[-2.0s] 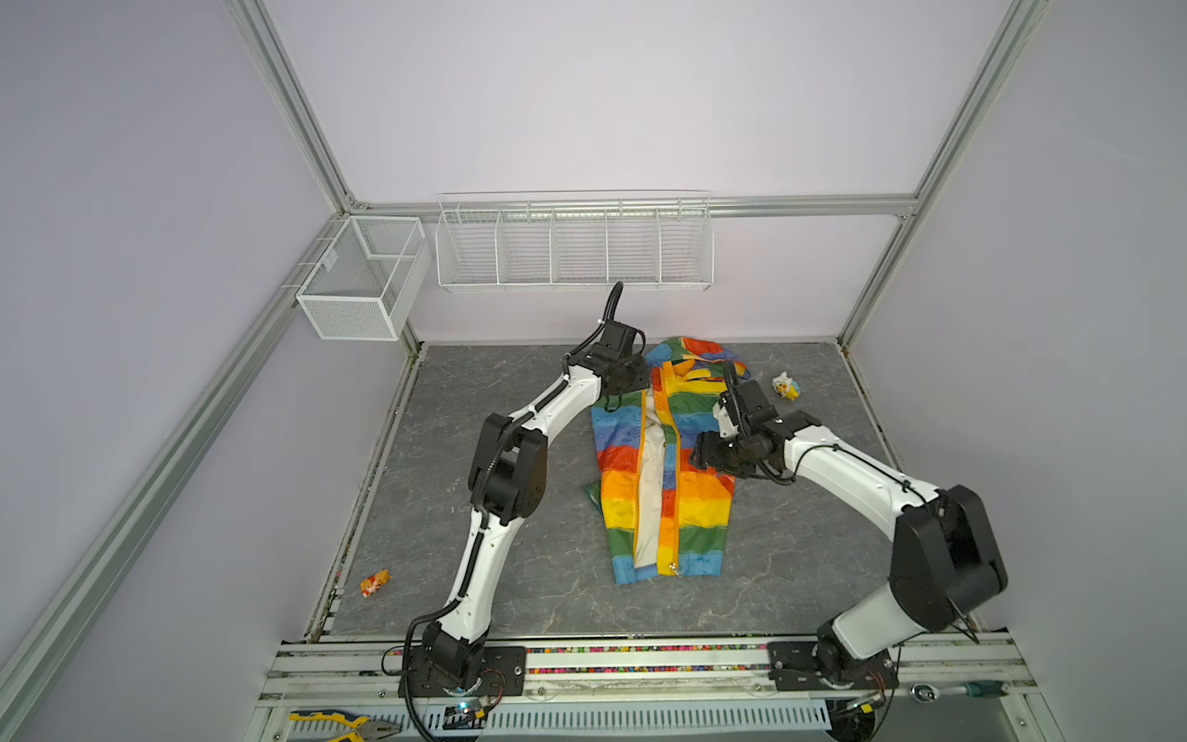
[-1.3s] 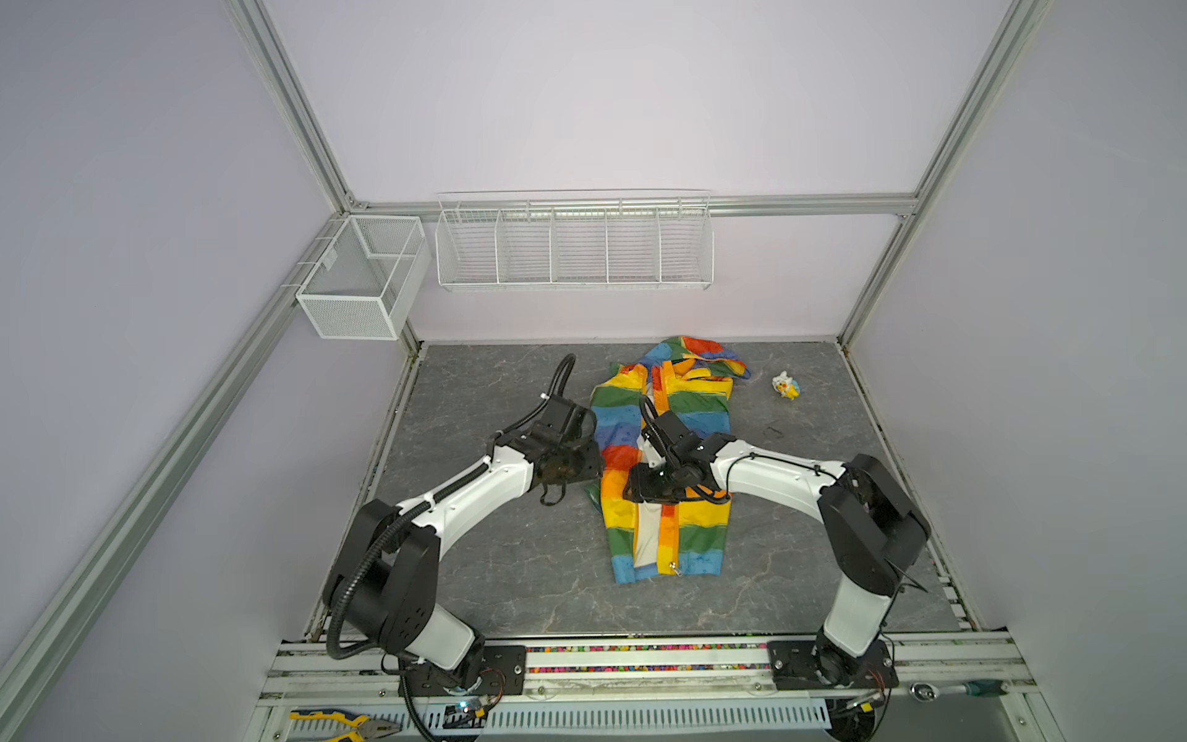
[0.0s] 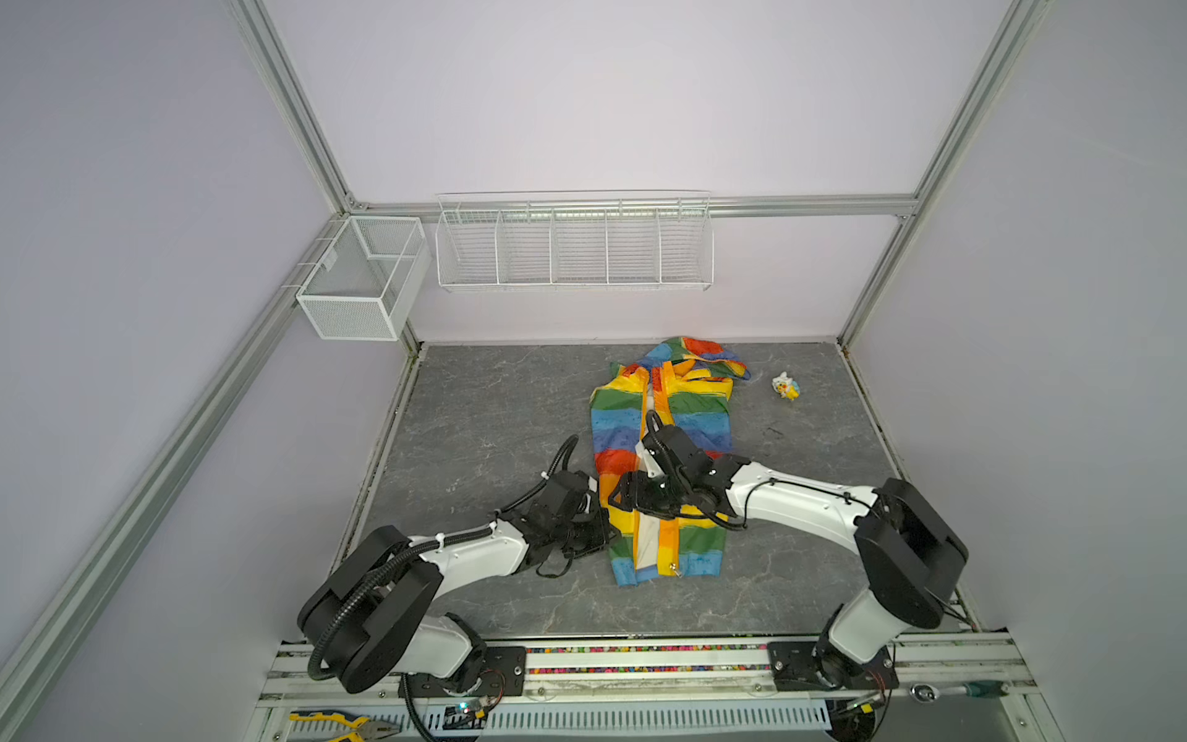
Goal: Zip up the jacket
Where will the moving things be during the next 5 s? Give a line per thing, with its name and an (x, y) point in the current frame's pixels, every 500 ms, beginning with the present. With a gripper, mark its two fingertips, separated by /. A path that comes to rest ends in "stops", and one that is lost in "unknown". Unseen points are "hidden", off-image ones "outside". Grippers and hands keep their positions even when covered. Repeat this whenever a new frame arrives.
right gripper: (610, 505)/(614, 493) (614, 511)/(618, 501) (616, 511)/(619, 502) (617, 507)/(618, 500) (621, 512)/(623, 505) (625, 516)/(627, 510) (627, 522)/(629, 516) (619, 535)/(621, 530) (626, 534)/(628, 528) (651, 526)/(653, 520) (648, 527)/(650, 522)

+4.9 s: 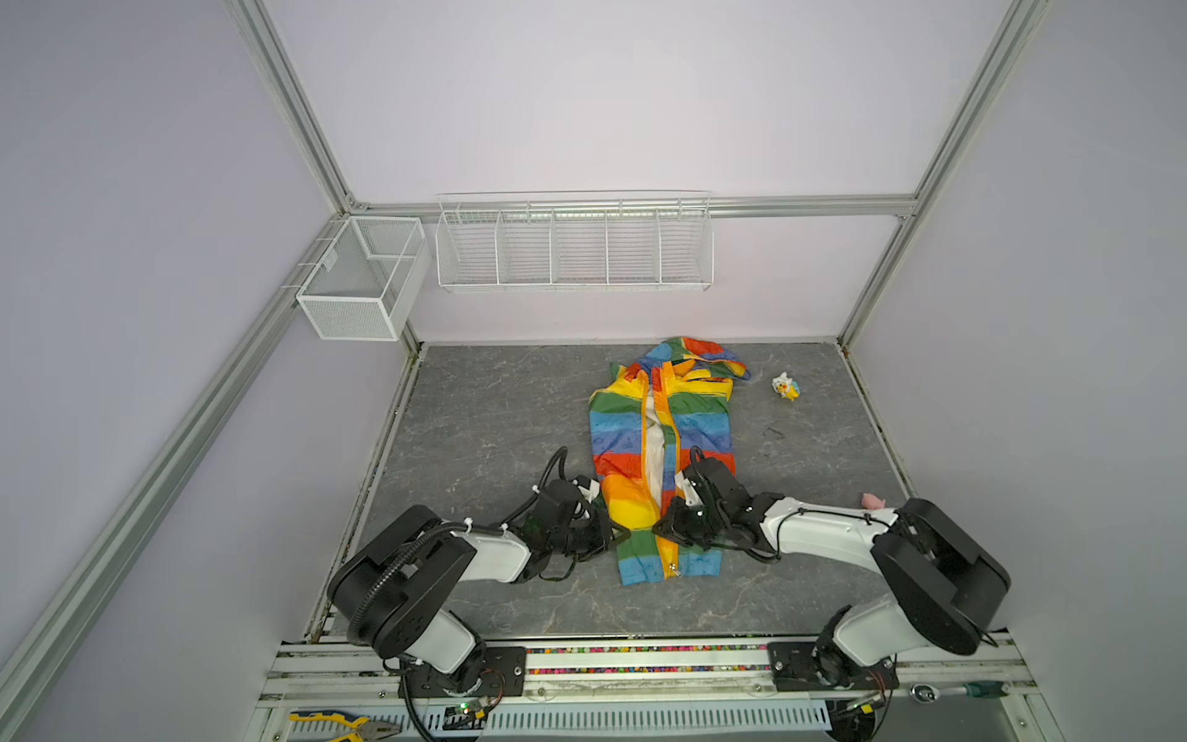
left gripper: (627, 531)/(625, 536) (615, 512)/(613, 517) (611, 508)/(610, 514) (610, 511)/(609, 517) (610, 512)/(608, 518) (597, 508)/(595, 513) (615, 505)/(612, 513) (648, 505)/(646, 514) (671, 506)/(669, 514) stops
right gripper: (653, 532)/(655, 527) (635, 513)/(637, 508) (645, 528)/(646, 521) (664, 555)/(665, 546) (675, 560)/(675, 553) (684, 557)/(684, 550) (687, 550)/(687, 542) (691, 542)/(691, 535) (692, 537)/(693, 529) stops

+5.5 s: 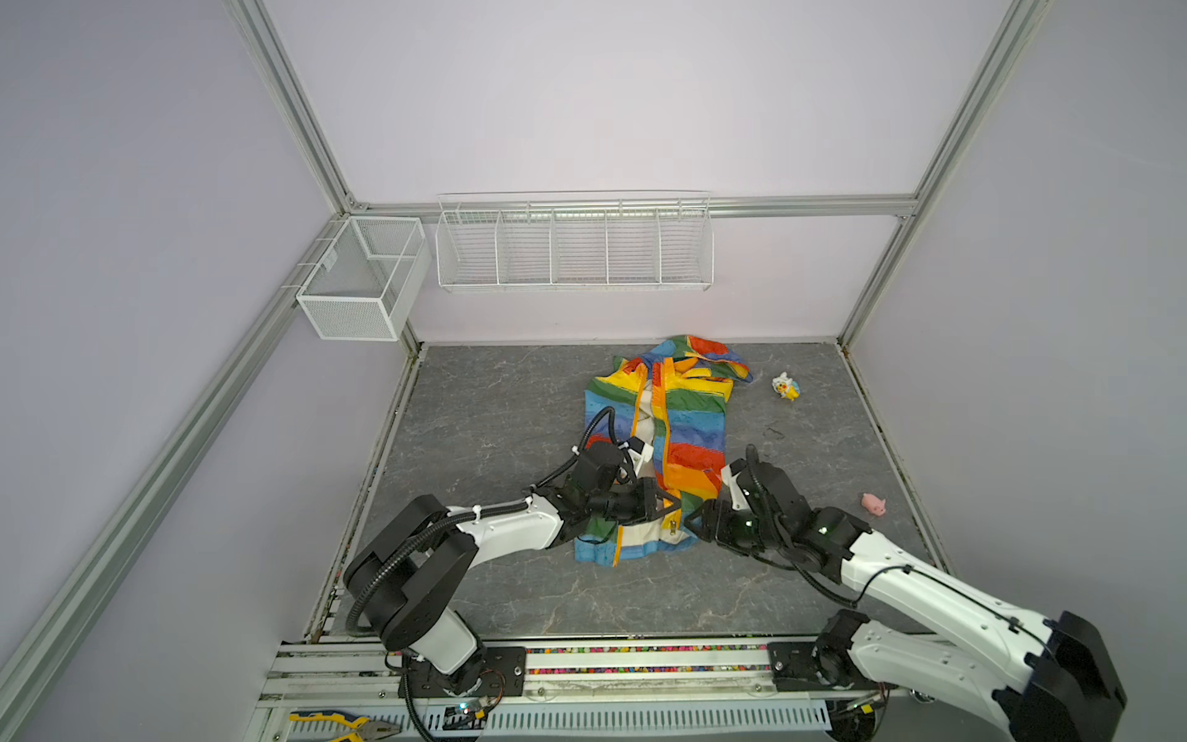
left gripper: (681, 501)/(679, 506) (679, 500)/(677, 506) (677, 499)/(675, 505) (677, 498)/(675, 503) (680, 493)/(678, 498) (667, 481)/(665, 487) (654, 472)/(652, 478) (648, 471)/(646, 476) stops
right gripper: (684, 525)/(686, 518) (676, 523)/(678, 517) (667, 522)/(669, 516) (667, 523)/(669, 517) (666, 526)/(671, 518) (633, 525)/(639, 516) (625, 529)/(628, 520) (654, 538)/(654, 527) (667, 538)/(667, 527) (680, 545)/(678, 531) (678, 538)/(678, 525)

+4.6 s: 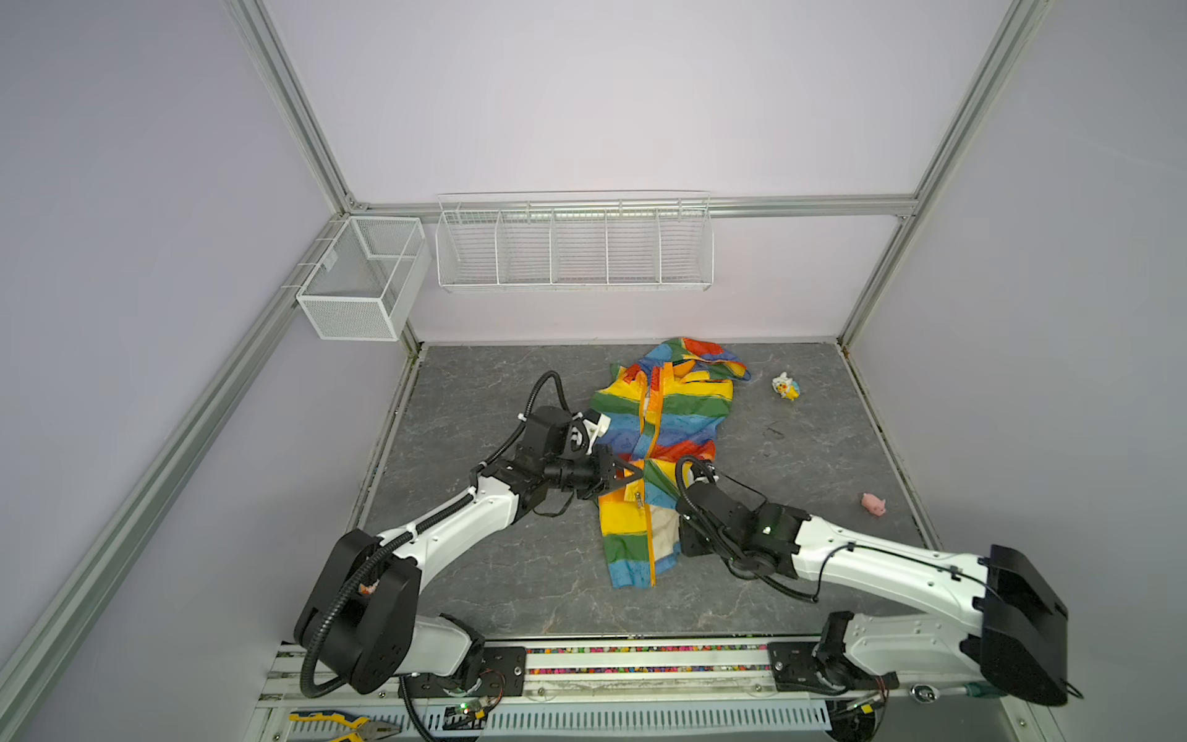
left gripper: (642, 471)/(640, 477) (642, 477)/(640, 480) (642, 477)/(640, 480) (642, 479)/(640, 482) (644, 479)/(642, 482) (644, 479)/(642, 482) (642, 479)/(640, 482) (640, 479)/(638, 482) (640, 479)/(638, 482) (640, 503)/(634, 510) (640, 534)/(629, 544)
right gripper: (683, 547)/(681, 532) (677, 536)/(677, 523) (633, 526)/(637, 516) (610, 514)/(618, 505) (623, 510)/(629, 503) (634, 503)/(642, 493) (634, 503)/(640, 497) (636, 501)/(641, 494) (635, 501)/(640, 495) (657, 498)/(662, 493) (686, 493)/(690, 490)

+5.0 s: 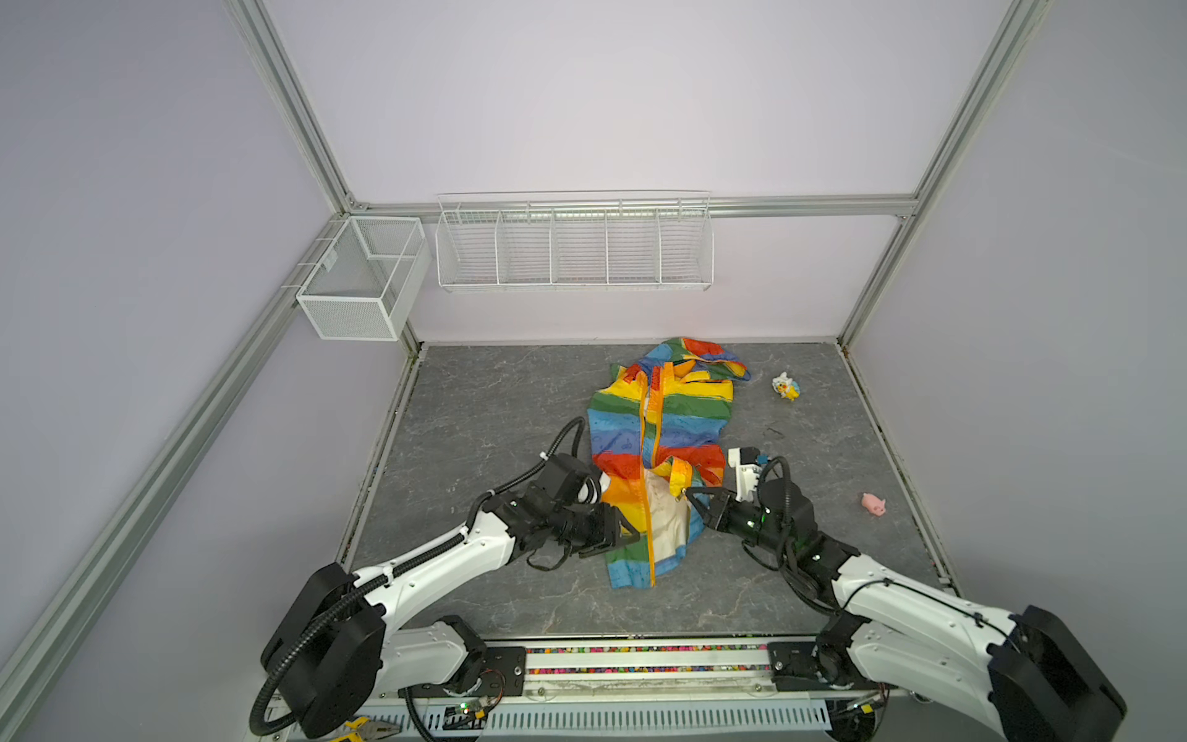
left gripper: (640, 534)/(629, 544) (645, 583)/(629, 591) (635, 561)/(628, 572) (609, 537)/(605, 544) (566, 490)/(562, 496) (604, 530)/(601, 537) (603, 557)/(599, 563) (607, 560)/(601, 566) (610, 560)/(605, 566) (613, 549)/(608, 556) (611, 508)/(609, 515)
right gripper: (686, 493)/(690, 490) (692, 508)/(696, 504) (694, 508)/(698, 503) (702, 506)/(706, 501) (712, 489)/(716, 485) (666, 524)/(670, 518) (647, 532)/(650, 527) (645, 532)/(649, 527) (646, 531)/(650, 525) (654, 524)/(657, 518) (669, 504)/(673, 499)

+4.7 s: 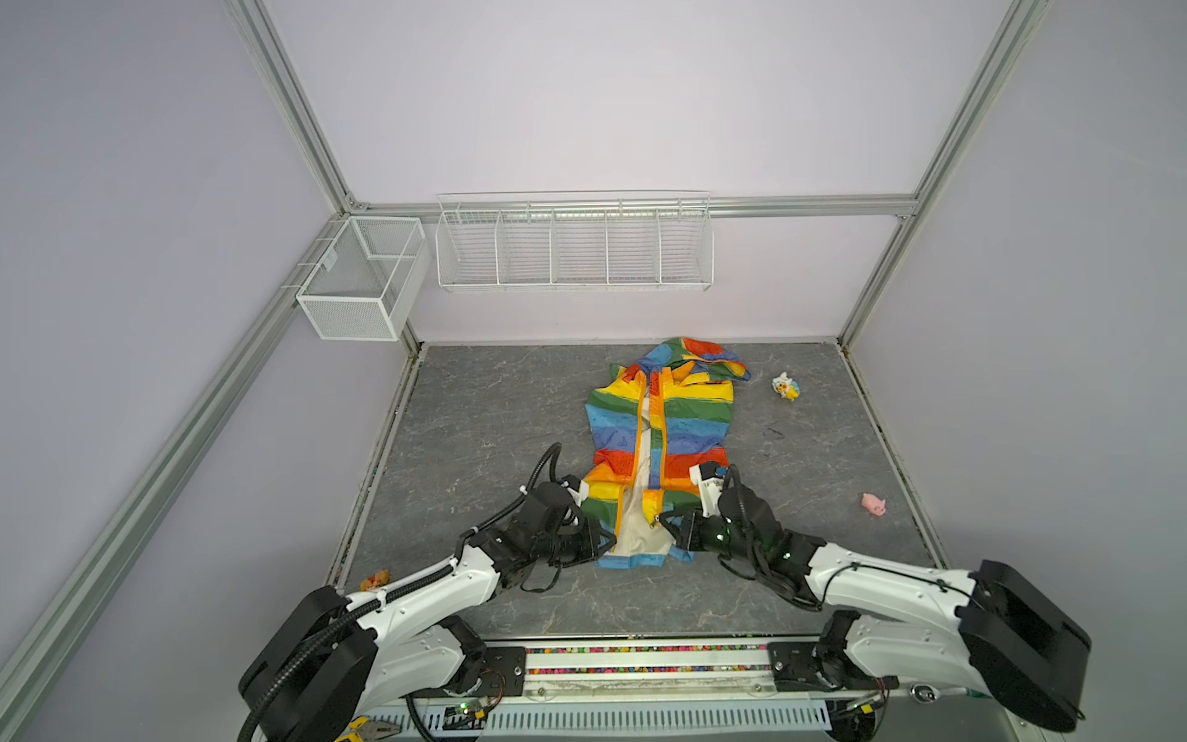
rainbow striped jacket: (658, 451) (660, 439) (660, 429) (655, 425) stops
left gripper: (616, 538)/(612, 545) (608, 488)/(606, 494) (606, 448)/(606, 453) (619, 429)/(619, 436) (630, 423)/(631, 429) (633, 418)/(635, 424) (634, 417)/(636, 423) (638, 420)/(640, 427) stops
right gripper: (660, 519)/(664, 514) (675, 494)/(679, 489) (675, 471)/(679, 467) (657, 457)/(660, 454) (648, 448)/(652, 444) (647, 439)/(651, 436) (649, 436)/(653, 432) stops

